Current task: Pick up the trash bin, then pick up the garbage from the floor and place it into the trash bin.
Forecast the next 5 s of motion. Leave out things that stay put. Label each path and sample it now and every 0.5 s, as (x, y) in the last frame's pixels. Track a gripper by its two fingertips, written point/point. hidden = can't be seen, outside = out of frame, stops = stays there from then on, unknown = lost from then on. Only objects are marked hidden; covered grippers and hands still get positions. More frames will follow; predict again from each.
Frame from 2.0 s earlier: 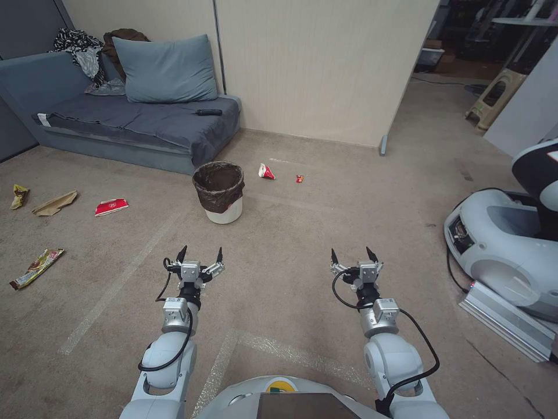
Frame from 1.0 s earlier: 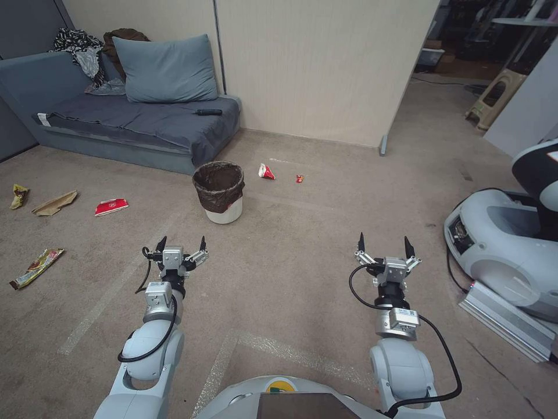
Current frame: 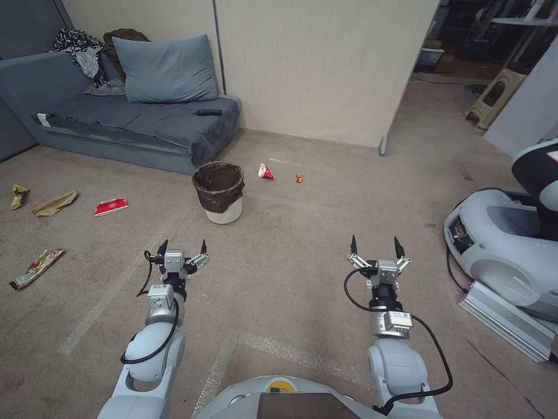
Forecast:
white trash bin with dark liner: (219, 192) (216, 201) (211, 217) (205, 240) (197, 271) (190, 298) (188, 306) (186, 314) stops
small red candy wrapper: (300, 179) (300, 186) (302, 197) (306, 213) (310, 233) (311, 248) (312, 252) (313, 257) stops
crushed red and white paper cup: (266, 173) (265, 179) (265, 190) (266, 205) (266, 223) (266, 237) (266, 242) (266, 246) stops
robot's left gripper: (169, 239)/(205, 238) (170, 240)/(206, 240) (170, 241)/(207, 241) (170, 242)/(207, 241) (169, 242)/(206, 241) (164, 244)/(202, 242) (158, 247)/(196, 243) (137, 275)/(179, 265) (128, 300)/(170, 286) (123, 308)/(164, 291) (130, 317)/(169, 300)

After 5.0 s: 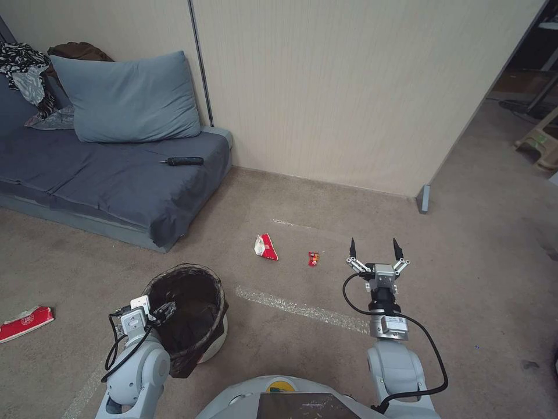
white trash bin with dark liner: (185, 318) (187, 317) (189, 316) (189, 316) (202, 315) (210, 312) (212, 308) (218, 290) (220, 283) (221, 276) (222, 271)
robot's left gripper: (130, 317)/(169, 300) (141, 320)/(165, 310) (149, 317)/(160, 313) (151, 318)/(162, 313) (156, 317)/(162, 315) (172, 305)/(175, 304) (174, 302)/(176, 301) (178, 292)/(180, 291) (186, 266)/(188, 266) (187, 253)/(188, 253) (184, 254)/(185, 254)

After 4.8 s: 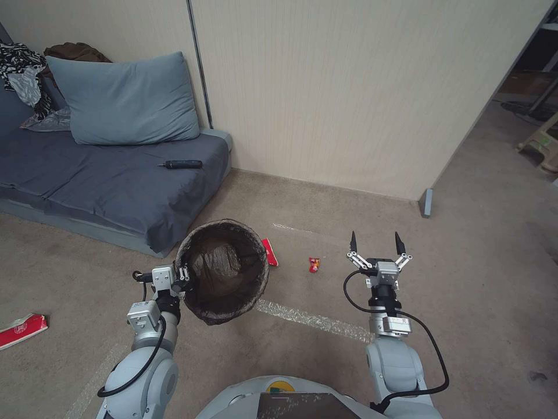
white trash bin with dark liner: (222, 271) (222, 271) (221, 271) (219, 270) (219, 253) (222, 247) (223, 250) (223, 253) (222, 254) stops
small red candy wrapper: (314, 264) (316, 273) (317, 281) (318, 289) stops
crushed red and white paper cup: (265, 253) (265, 261) (266, 269) (266, 276) stops
robot's left gripper: (185, 254)/(186, 253) (183, 254)/(185, 254) (183, 254)/(184, 254) (182, 254)/(183, 254) (177, 234)/(179, 234) (183, 227)/(185, 227) (185, 232)/(186, 232) (185, 235)/(186, 235) (183, 236)/(185, 236) stops
robot's right gripper: (395, 233)/(354, 232) (394, 234)/(353, 233) (393, 234)/(353, 233) (392, 232)/(351, 233) (385, 227)/(346, 227) (366, 234)/(332, 232) (338, 259)/(309, 258) (324, 279)/(298, 280) (327, 284)/(301, 285) stops

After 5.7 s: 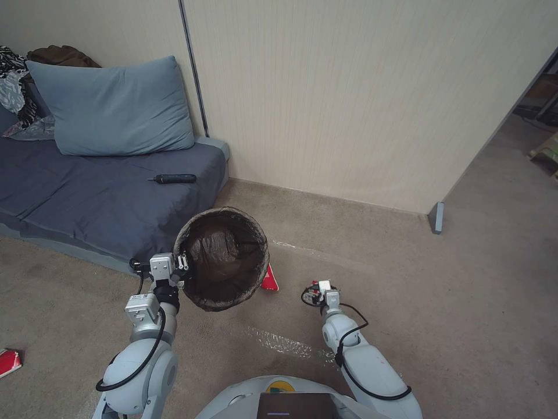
white trash bin with dark liner: (221, 258) (221, 260) (223, 261) (223, 261) (223, 262) (223, 261) (222, 260) (223, 262) (227, 266) (238, 273) (248, 278)
small red candy wrapper: (318, 289) (318, 289) (318, 289) (318, 289) (317, 289) (320, 289) (322, 290) (323, 282) (323, 243) (287, 221) (246, 241)
robot's left gripper: (182, 240)/(184, 240) (182, 242)/(184, 241) (184, 242)/(186, 242) (185, 243)/(186, 243) (184, 243)/(186, 243) (184, 242)/(186, 242) (184, 242)/(185, 242) (184, 243)/(186, 243) (189, 247)/(190, 247) (203, 253)/(204, 253) (213, 257)/(214, 257)
robot's right gripper: (330, 286)/(305, 288) (331, 287)/(307, 289) (330, 288)/(306, 290) (325, 288)/(310, 290) (322, 290)/(314, 291) (321, 291)/(321, 291) (322, 291)/(322, 291) (321, 282)/(321, 282) (323, 246)/(323, 246) (290, 211)/(290, 211) (243, 237)/(243, 237)

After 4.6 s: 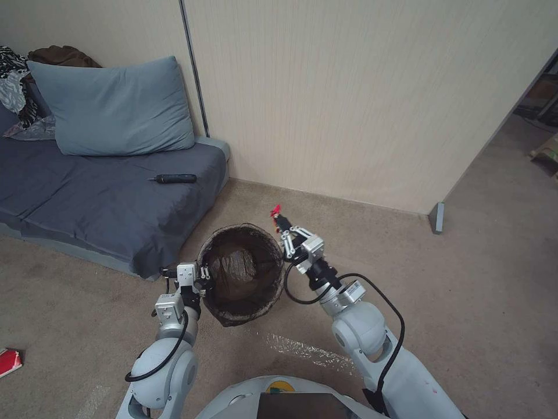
white trash bin with dark liner: (241, 274) (248, 278) (250, 277) (247, 275) (243, 273) (231, 270) (222, 267) (218, 265) (216, 263) (214, 260) (211, 259)
small red candy wrapper: (277, 218) (245, 243) (242, 252) (242, 259) (242, 276) (232, 276) (223, 273) (219, 271) (217, 269) (214, 266) (212, 265)
robot's left gripper: (205, 254)/(207, 254) (213, 258)/(214, 258) (214, 257)/(216, 257) (211, 256)/(212, 255) (208, 255)/(209, 255) (196, 252)/(197, 252) (184, 249)/(185, 249) (180, 249)/(181, 248) (179, 247)/(181, 247) (174, 245)/(175, 244) (166, 245)/(168, 245)
robot's right gripper: (276, 213)/(276, 213) (241, 240)/(241, 240) (240, 249)/(236, 252) (248, 245)/(228, 262) (255, 242)/(224, 267) (293, 211)/(257, 227) (363, 215)/(323, 219) (364, 242)/(324, 244) (362, 238)/(322, 240) (338, 220)/(306, 221) (297, 229)/(271, 234)

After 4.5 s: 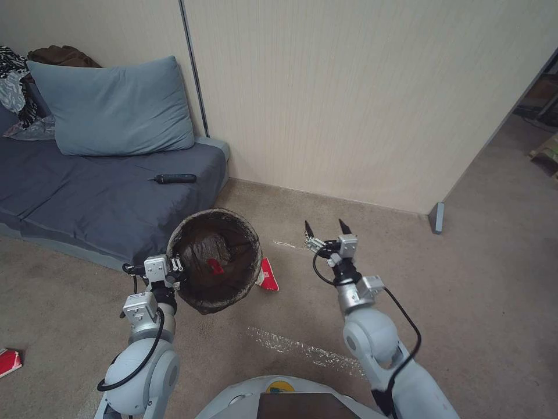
crushed red and white paper cup: (266, 276) (266, 276) (266, 276) (266, 276) (267, 275) (268, 275) (268, 273) (270, 270) (273, 267) (280, 255) (287, 241)
robot's right gripper: (338, 220)/(306, 221) (297, 229)/(271, 234) (286, 239)/(262, 245) (274, 250)/(251, 258) (276, 260)/(254, 269) (277, 261)/(256, 271) (273, 262)/(258, 270) (269, 266)/(262, 269) (266, 268)/(266, 268) (270, 266)/(270, 266) (273, 264)/(273, 264)

